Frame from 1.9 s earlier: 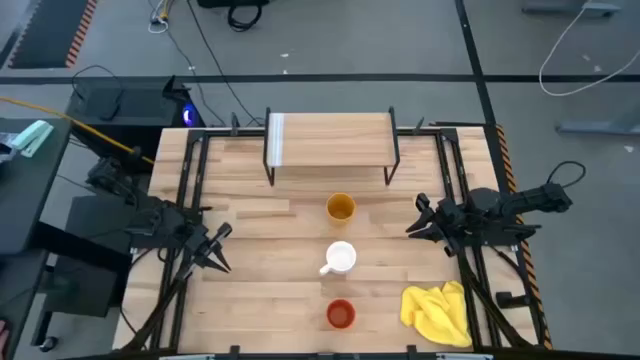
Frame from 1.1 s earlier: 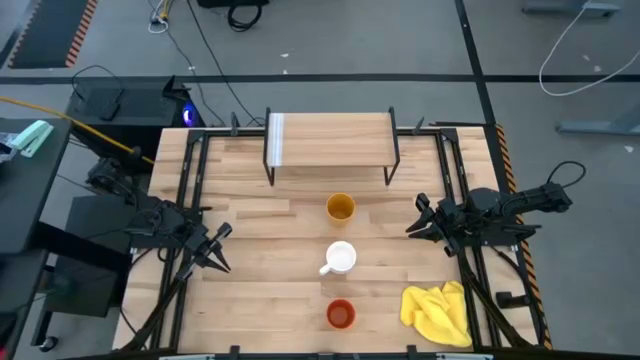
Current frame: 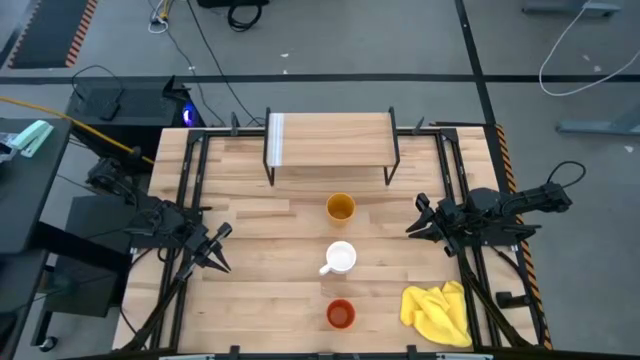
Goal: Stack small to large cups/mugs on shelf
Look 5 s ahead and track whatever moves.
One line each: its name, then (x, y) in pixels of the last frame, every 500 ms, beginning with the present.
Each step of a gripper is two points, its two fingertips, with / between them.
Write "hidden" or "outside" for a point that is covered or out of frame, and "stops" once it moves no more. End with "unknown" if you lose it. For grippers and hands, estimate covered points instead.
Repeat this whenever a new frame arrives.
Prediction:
robot's left gripper: (230, 271)/(229, 273) (224, 264)/(223, 266) (236, 242)/(236, 243) (244, 223)/(244, 225) stops
robot's right gripper: (408, 236)/(405, 232) (416, 229)/(414, 224) (422, 212)/(420, 207) (404, 204)/(403, 202) (399, 191)/(400, 188) (385, 190)/(388, 188) (382, 188)/(385, 186) (368, 185)/(371, 182) (357, 195)/(361, 190) (354, 198)/(358, 193) (348, 200)/(352, 195)

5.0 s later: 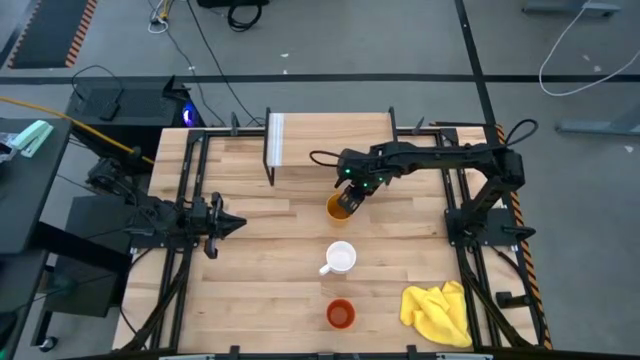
yellow-orange tall cup: (341, 209) (341, 209) (341, 209) (341, 209) (341, 209) (342, 209) (344, 208) (345, 207) (346, 195) (357, 151) (373, 122)
robot's right gripper: (348, 200)/(352, 195) (347, 204)/(351, 200) (347, 201)/(351, 196) (347, 201)/(351, 196) (347, 199)/(351, 195) (350, 200)/(354, 196) (350, 200)/(353, 197) (351, 199)/(352, 199) (351, 189)/(351, 189) (371, 139)/(371, 139) (385, 111)/(386, 111)

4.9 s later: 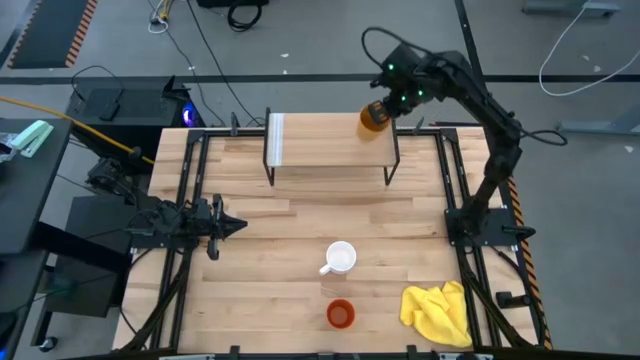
robot's right gripper: (383, 114)/(383, 114) (381, 114)/(381, 114) (382, 113)/(382, 113) (380, 114)/(383, 112) (383, 111)/(386, 110) (390, 108)/(393, 107) (385, 184)/(388, 181) (391, 255)/(394, 252) (375, 292)/(376, 289) (363, 304)/(364, 299) (361, 311)/(362, 307)

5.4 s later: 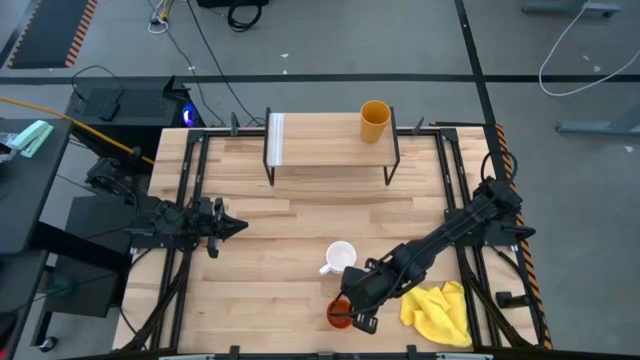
red-orange small cup: (341, 314) (341, 314) (341, 314) (341, 314) (343, 314) (345, 313) (348, 313) (348, 289) (345, 248) (345, 161) (346, 129)
robot's right gripper: (356, 311)/(357, 307) (345, 307)/(347, 300) (347, 304)/(348, 298) (349, 307)/(351, 300) (349, 309)/(351, 303) (349, 308)/(350, 304) (350, 304)/(351, 304) (360, 282)/(360, 282) (349, 224)/(349, 224) (347, 140)/(347, 140) (353, 113)/(353, 113)

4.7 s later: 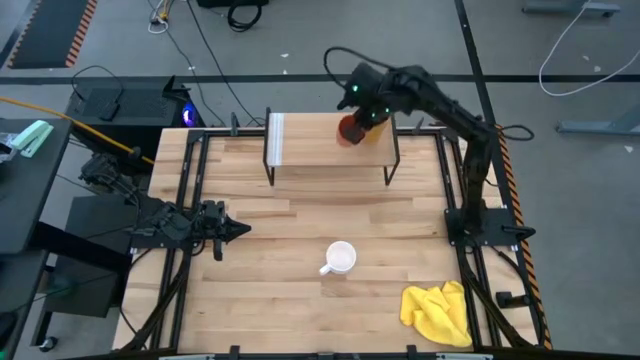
robot's right gripper: (357, 123)/(357, 123) (351, 115)/(351, 115) (350, 118)/(350, 118) (349, 123)/(349, 123) (348, 126)/(348, 126) (347, 128)/(347, 128) (348, 128)/(349, 128) (349, 131)/(349, 130) (344, 129)/(345, 126) (342, 126)/(344, 123) (342, 122)/(344, 118)

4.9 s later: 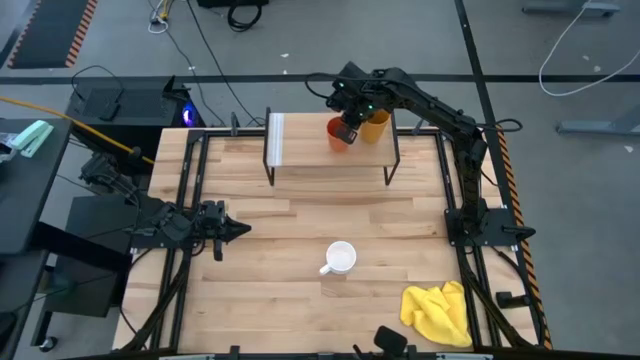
robot's right gripper: (344, 123)/(346, 119) (343, 118)/(346, 114) (349, 110)/(352, 106) (374, 126)/(377, 122) (399, 187)/(402, 182) (400, 227)/(403, 223) (395, 238)/(398, 234) (393, 242)/(395, 239) (390, 250)/(392, 247) (388, 253)/(390, 250) (384, 250)/(386, 247)

